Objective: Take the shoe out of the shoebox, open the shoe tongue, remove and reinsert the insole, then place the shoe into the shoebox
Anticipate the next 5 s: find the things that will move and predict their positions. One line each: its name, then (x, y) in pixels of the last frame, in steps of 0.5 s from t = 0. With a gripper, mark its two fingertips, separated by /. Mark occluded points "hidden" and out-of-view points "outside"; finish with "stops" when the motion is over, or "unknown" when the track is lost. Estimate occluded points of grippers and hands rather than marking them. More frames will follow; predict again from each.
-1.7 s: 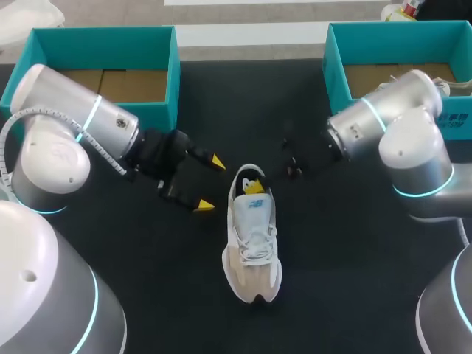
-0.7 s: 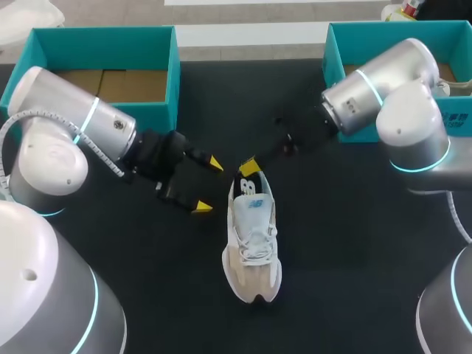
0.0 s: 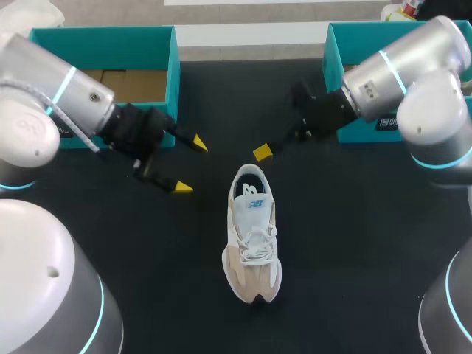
robot's left gripper: (204, 157)/(192, 192) (174, 124)/(160, 160) (167, 119)/(153, 156) stops
robot's right gripper: (256, 159)/(258, 158) (257, 169)/(257, 169) (257, 166)/(257, 166) (260, 171)/(260, 171) (253, 183)/(253, 183) (248, 181)/(248, 181) (245, 196)/(245, 196) (249, 214)/(249, 214) (251, 204)/(251, 204) (249, 206)/(249, 206) (246, 190)/(246, 190)

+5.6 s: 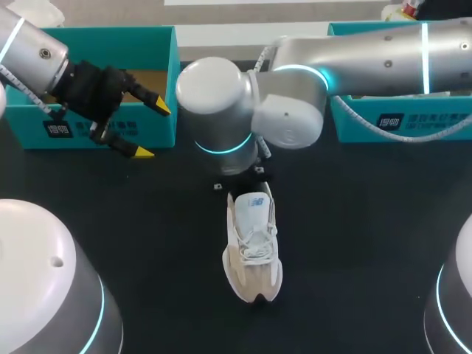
robot's right gripper: (247, 207)/(247, 207) (244, 209)/(244, 209) (244, 192)/(244, 192) (244, 207)/(244, 207) (243, 206)/(243, 206) (249, 214)/(251, 214) (237, 219)/(267, 214) (230, 218)/(269, 211) (231, 208)/(269, 200) (230, 200)/(271, 191) (240, 213)/(260, 209)

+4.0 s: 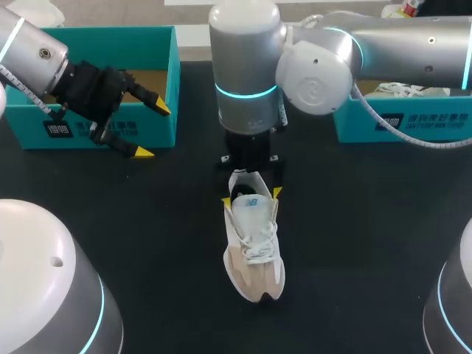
robot's right gripper: (231, 208)/(269, 200) (230, 200)/(271, 191) (240, 213)/(260, 209) (246, 218)/(262, 216) (252, 213)/(262, 212) (245, 189)/(263, 180) (236, 189)/(272, 167) (243, 177)/(264, 144) (255, 186)/(257, 156) (252, 185)/(245, 168) (244, 188)/(240, 169)

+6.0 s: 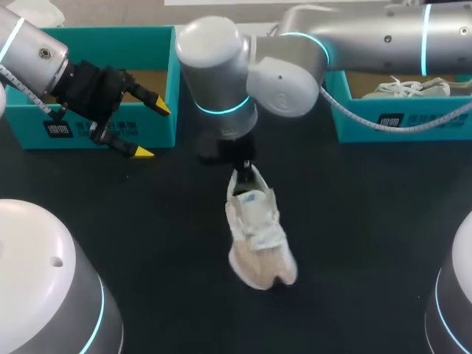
beige and white sneaker: (258, 231) (260, 210) (281, 169) (302, 152) (336, 126) (369, 102) (389, 91) (397, 83) (446, 61) (451, 46) (446, 36)
robot's right gripper: (249, 185)/(249, 180) (256, 173)/(256, 169) (279, 127)/(279, 122) (301, 100)/(302, 95) (321, 82)/(321, 77) (379, 48)/(379, 43) (384, 49)/(385, 44) (398, 42)/(398, 38) (436, 23)/(436, 19) (455, 7)/(455, 3) (467, 3)/outside

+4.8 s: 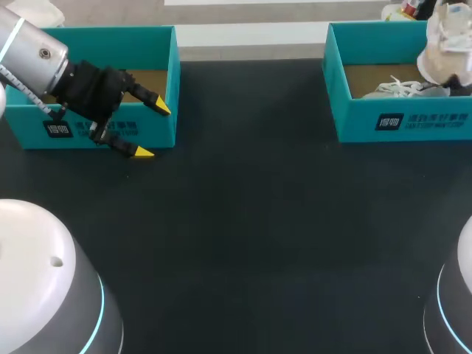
beige and white sneaker: (454, 36) (435, 35) (419, 24) (416, 26) (413, 29) (411, 34) (411, 41) (410, 47) (407, 51) (405, 57) (403, 64)
robot's right gripper: (459, 3)/outside outside outside outside outside (470, 29)/outside (469, 39)/outside (465, 43)/(470, 42) (462, 47)/(467, 46) (454, 55)/(459, 54) (450, 64)/(455, 63)

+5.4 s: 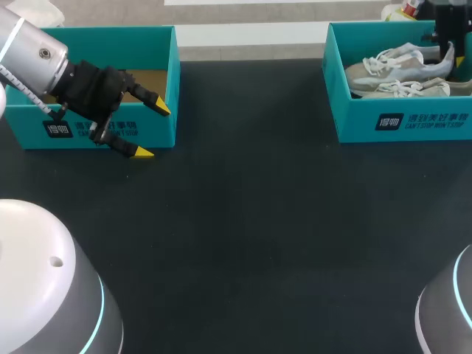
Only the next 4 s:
robot's left gripper: (167, 119)/(152, 156) (167, 119)/(152, 156) (167, 119)/(152, 156) (167, 119)/(152, 156) (167, 119)/(152, 156) (167, 119)/(152, 156) (167, 119)/(152, 156) (154, 98)/(151, 132) (134, 101)/(148, 127)
robot's right gripper: (450, 69)/(455, 68) (445, 74)/(456, 73) (437, 72)/(460, 70) (434, 65)/(463, 62) (432, 51)/(462, 49) (419, 46)/(457, 46) (420, 50)/(459, 50) (417, 65)/(457, 65) (411, 83)/(451, 83)

